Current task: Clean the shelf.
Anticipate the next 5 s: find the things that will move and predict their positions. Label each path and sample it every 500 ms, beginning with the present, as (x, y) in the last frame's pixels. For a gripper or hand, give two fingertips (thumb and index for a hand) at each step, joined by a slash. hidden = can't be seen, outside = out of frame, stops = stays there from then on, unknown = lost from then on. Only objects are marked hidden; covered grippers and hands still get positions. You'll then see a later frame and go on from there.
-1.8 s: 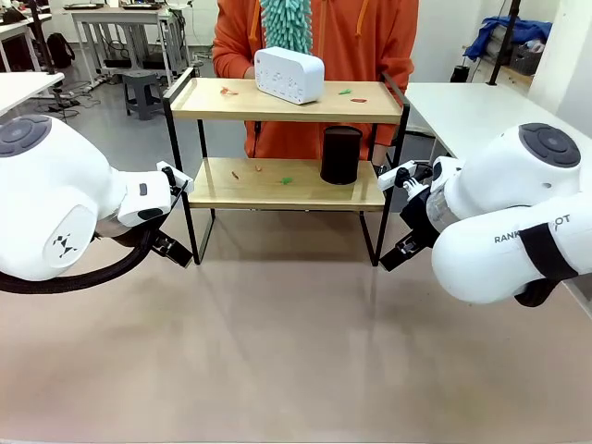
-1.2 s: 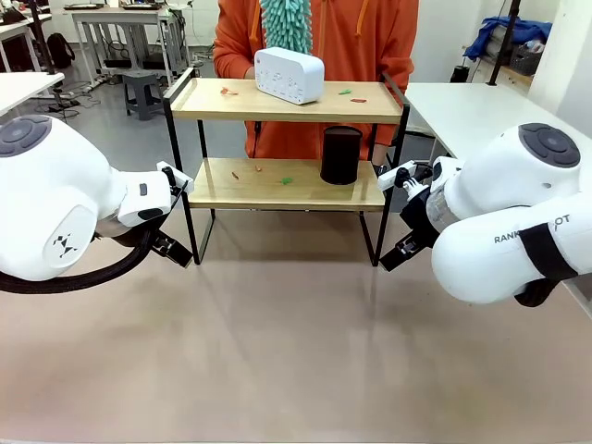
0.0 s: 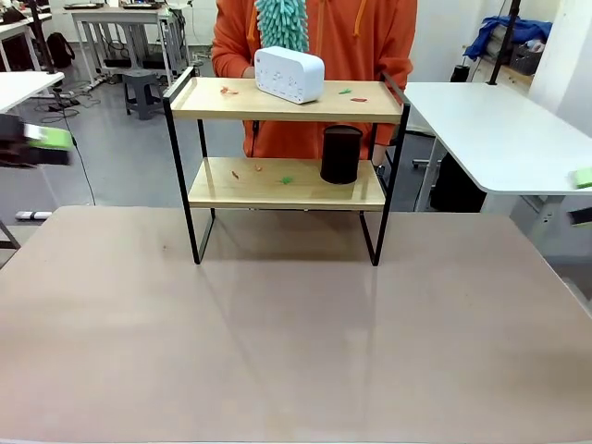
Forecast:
teal microfiber duster: (281, 13) (258, 15) (149, 33) (128, 102) (125, 118) (125, 117) (125, 114) (125, 114) (126, 114) (126, 114) (125, 109)
hand on the left: (273, 62)/(280, 69) (256, 61)/(262, 70) (198, 65)/(185, 76) (189, 100)/(177, 114) (187, 109)/(176, 124) (187, 108)/(176, 123) (187, 107)/(176, 121) (187, 107)/(176, 121) (187, 107)/(176, 122) (178, 115)/(175, 135) (157, 135)/(173, 166)
robot's left gripper: (83, 155)/(84, 169) (9, 170)/(26, 197) (7, 151)/(23, 177) (6, 152)/(21, 178) outside/(13, 152) (33, 67)/(57, 119) (73, 88)/(84, 139) (99, 98)/(105, 143) (104, 108)/(107, 139) (108, 122)/(109, 129) (108, 124)/(108, 130)
robot's right gripper: (560, 223)/(560, 186) outside outside stops

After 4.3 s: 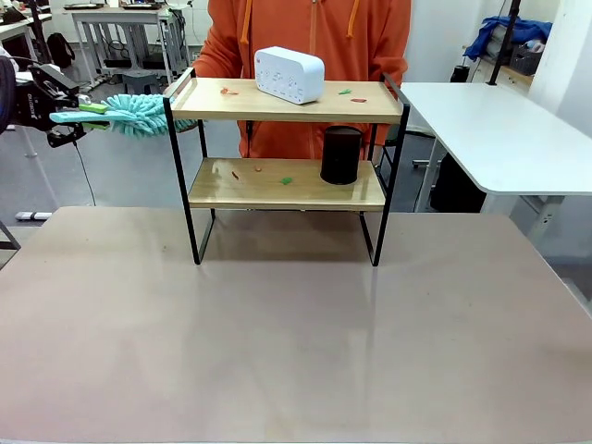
teal microfiber duster: (127, 116) (125, 111) (83, 101) (33, 105) (18, 110) (19, 110) (20, 112) (20, 114) (21, 102) (35, 60) (74, 42)
white power strip: (290, 75) (290, 75) (290, 75) (290, 75) (290, 75) (289, 75) (288, 74) (292, 59) (307, 10) (308, 6) (310, 7)
hand on the left: (187, 107)/(176, 122) (166, 127)/(174, 154) (220, 159)/(223, 180) (247, 174)/(242, 187) (236, 174)/(230, 187) (236, 175)/(230, 188) (239, 173)/(234, 186) (241, 171)/(236, 184) (238, 172)/(232, 185) stops
hand on the right: (364, 181)/(367, 194) (368, 182)/(372, 195) (374, 184)/(378, 197) (370, 184)/(374, 197) (365, 182)/(369, 195) (356, 168)/(357, 179) (321, 104)/(306, 104) (297, 43)/(280, 33) (305, 16)/(313, 3) (295, 20)/(296, 9) (296, 19)/(298, 8)
robot's left gripper: (108, 122)/(108, 127) (109, 124)/(110, 131) (66, 124)/(67, 130) outside outside outside outside outside outside outside (33, 76)/(27, 78)

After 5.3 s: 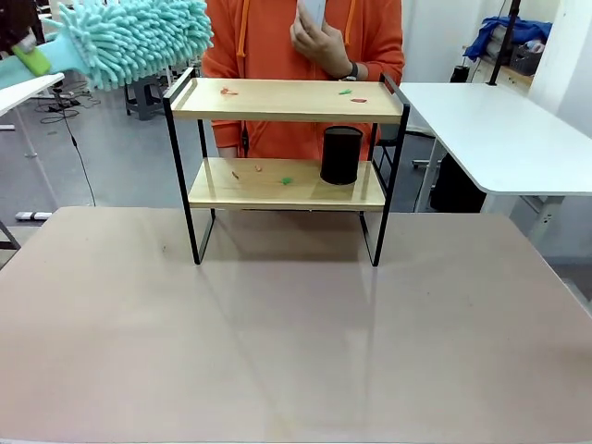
teal microfiber duster: (102, 48) (124, 49) (159, 63) (203, 67) (248, 71) (287, 76) (275, 88) (242, 103) (205, 56) (32, 39) (18, 116)
white power strip: (312, 6) (336, 5) (358, 5) (353, 5) (348, 5) (343, 5) (340, 5) (339, 5) (342, 5) (325, 10) (294, 67)
orange-red paper scrap: (228, 91) (228, 91) (234, 91) (267, 94) (300, 97) (330, 100) (341, 171) (351, 287) stops
green paper scrap: (345, 92) (345, 92) (345, 92) (345, 92) (345, 92) (346, 93) (365, 175) (394, 307) stops
red paper scrap: (359, 100) (359, 100) (359, 100) (359, 100) (359, 100) (359, 100) (356, 170) (352, 286) stops
hand on the left: (237, 176)/(231, 189) (251, 172)/(246, 185) (267, 168)/(261, 181) (263, 168)/(257, 181) stops
hand on the right: (297, 18)/(300, 6) (321, 14)/(325, 2) (343, 13)/(349, 1) (338, 13)/(344, 1) (333, 12)/(338, 1) (327, 12)/(332, 1) (324, 12)/(330, 0) (324, 11)/(328, 0) (327, 11)/(331, 0) (329, 7)/(330, 0) (303, 46)/(296, 35)
robot's left gripper: (42, 75)/(37, 77) (76, 62)/(69, 64) (135, 86)/(128, 87) (183, 89)/(175, 90) (236, 91)/(230, 92) (262, 93)/(255, 95) (250, 90)/(244, 91) (159, 93)/(159, 94) (133, 64)/(132, 66) outside outside

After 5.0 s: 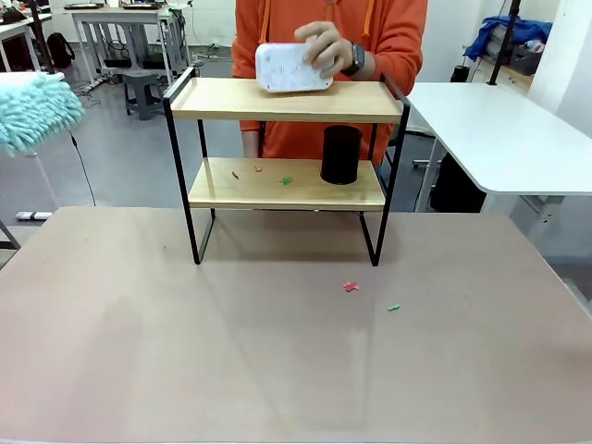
teal microfiber duster: (18, 116) (14, 97) (15, 103) (21, 107) (32, 151) (77, 185) (108, 191) (115, 195) (164, 201) (189, 193) (205, 182)
black cylindrical cup: (340, 154) (340, 154) (340, 154) (317, 85) (296, 41) (289, 38) (299, 35) (316, 22) (335, 15) (341, 13) (345, 13)
hand on the left: (260, 167)/(254, 180) (259, 167)/(253, 180) (254, 167)/(249, 180) (241, 169)/(235, 182) (230, 174)/(224, 186) outside outside (242, 173)/(237, 186) (253, 170)/(248, 183) (258, 168)/(253, 181) (261, 167)/(256, 180)
hand on the right: (303, 46)/(296, 35) (322, 68)/(315, 64) (311, 142)/(364, 148) (304, 81)/(330, 77) (293, 37)/(303, 29) (289, 33)/(295, 25) (301, 30)/(307, 22) (320, 14)/(327, 8) (339, 8)/(347, 1) (346, 7)/(352, 3) (349, 7)/(352, 7)
robot's left gripper: outside outside outside outside outside outside (69, 230)/(63, 231) (51, 226)/(45, 228) (134, 238)/(127, 239) (179, 219)/(171, 220) (192, 206)/(185, 207)

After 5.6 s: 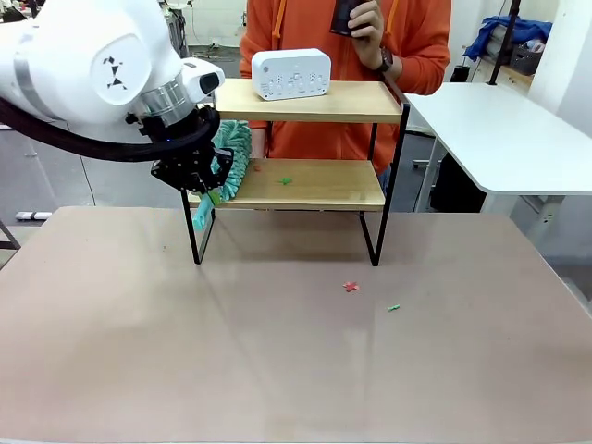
teal microfiber duster: (224, 169) (231, 196) (239, 222) (246, 249) (213, 193) (115, 121) (34, 104) (20, 109) (22, 107) (27, 103) (47, 61)
black cylindrical cup: (349, 12) (348, 12) (346, 13) (345, 13) (345, 13) (342, 14) (334, 16) (324, 36) (326, 105) (334, 151) (336, 157)
small orange paper scrap: (258, 168) (290, 212) (321, 255) (352, 299) stops
green paper scrap: (286, 180) hidden hidden hidden (335, 277) stops
hand on the right: (353, 7)/(352, 11) (352, 7)/(353, 8) (352, 7)/(355, 4) (351, 6)/(356, 1) (351, 7)/(356, 1) (347, 7)/(353, 1) (339, 9)/(345, 3) (326, 29)/(331, 25) (318, 96)/(335, 97) (315, 142)/(349, 147) (339, 156)/(362, 166)
robot's left gripper: (213, 204)/(207, 204) (231, 209)/(225, 210) (241, 237)/(236, 237) (180, 260)/(179, 259) (158, 227)/(158, 226) outside outside (3, 163)/outside outside outside (27, 73)/(27, 81)
robot's right gripper: outside outside outside outside outside outside outside outside outside outside (574, 142)/outside

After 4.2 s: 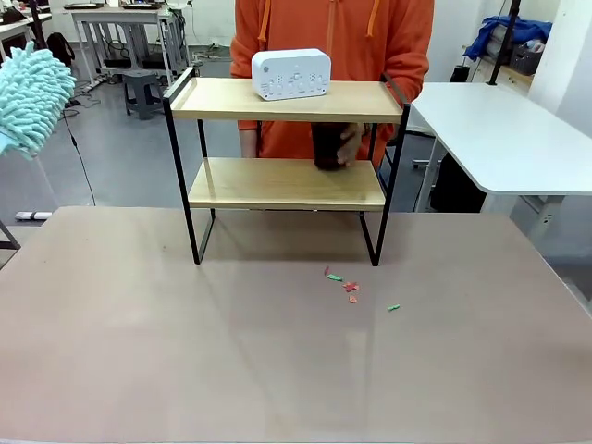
teal microfiber duster: (22, 107) (30, 100) (59, 35) (123, 60) (196, 124) (268, 201) (287, 195) (281, 181) (283, 179) (287, 179) (290, 179)
black cylindrical cup: (330, 142) (336, 157) stops
hand on the right: (317, 132)/(341, 135) (314, 149)/(354, 155) (355, 160)/(367, 174) (370, 176)/(376, 190) outside outside outside outside outside outside outside
robot's left gripper: outside (6, 150)/(3, 156) (13, 58)/(18, 67) (7, 105)/(13, 114) (86, 168)/(93, 178) (141, 208)/(145, 215) (163, 202)/(167, 209) (159, 190)/(163, 197) stops
robot's right gripper: outside outside (510, 116)/(527, 57) (511, 119)/(528, 61) (442, 109)/(452, 51) (408, 127)/(416, 60) (416, 179)/(425, 114) (418, 196)/(427, 138) (416, 194)/(423, 157) (421, 197)/(429, 166) (424, 190)/(426, 179)

